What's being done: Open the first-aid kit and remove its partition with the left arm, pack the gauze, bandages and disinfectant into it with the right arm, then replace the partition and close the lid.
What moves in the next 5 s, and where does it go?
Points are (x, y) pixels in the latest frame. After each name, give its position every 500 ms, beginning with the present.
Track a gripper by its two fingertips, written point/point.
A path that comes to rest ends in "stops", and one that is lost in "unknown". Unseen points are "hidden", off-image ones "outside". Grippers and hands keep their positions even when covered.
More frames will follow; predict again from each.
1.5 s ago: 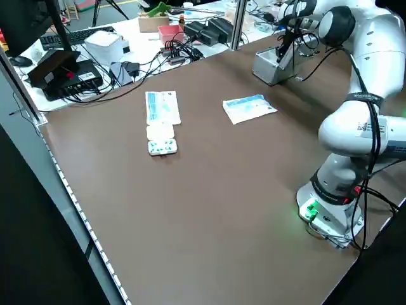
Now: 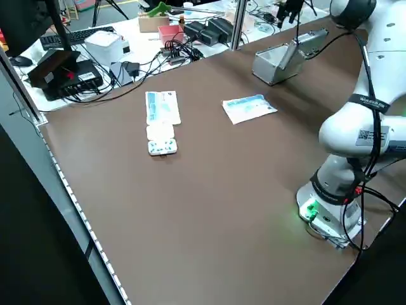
black robot gripper: (279, 28)/(291, 23) (287, 32)/(296, 28) (295, 36)/(301, 34) (301, 40)/(304, 38) (290, 35)/(294, 33) (279, 29)/(284, 27) (269, 19)/(281, 15) (261, 13)/(278, 8) outside outside (226, 11)/(248, 6)

